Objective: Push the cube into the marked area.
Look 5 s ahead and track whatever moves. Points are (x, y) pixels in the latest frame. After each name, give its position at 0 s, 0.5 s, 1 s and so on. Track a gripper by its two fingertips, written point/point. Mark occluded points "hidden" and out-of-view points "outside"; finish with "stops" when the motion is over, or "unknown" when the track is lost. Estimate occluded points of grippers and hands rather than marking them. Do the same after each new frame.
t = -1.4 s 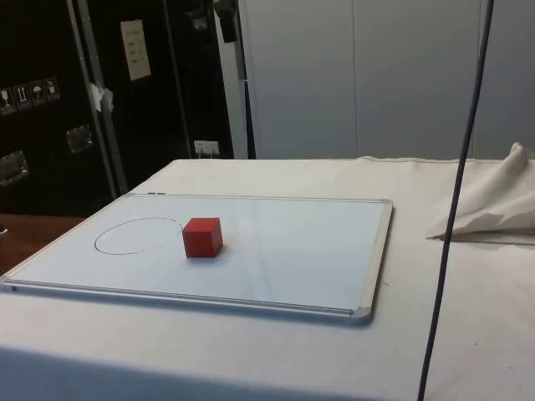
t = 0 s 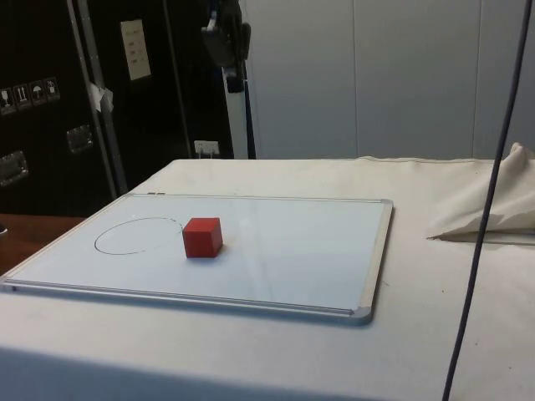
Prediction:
red cube: (202, 237) (202, 237) (202, 237) (202, 237) (202, 237) (202, 237) (201, 237) (190, 237) (178, 234) (163, 232) (144, 230)
robot gripper: (236, 92)/(237, 89) (249, 129)/(250, 125) (247, 165)/(247, 161) (243, 194)/(244, 191) (239, 221)/(240, 218) (230, 232)/(232, 229) (219, 241)/(222, 237) (204, 246)/(207, 244) (191, 244)/(193, 241) (176, 241)/(178, 239) (154, 240)/(157, 238)

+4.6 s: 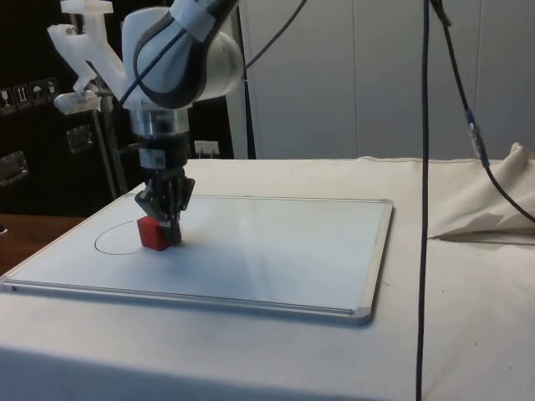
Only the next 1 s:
red cube: (159, 231) (140, 230) (130, 228)
robot gripper: (172, 241)/(175, 239) (150, 240)/(152, 238) (137, 238)/(139, 235)

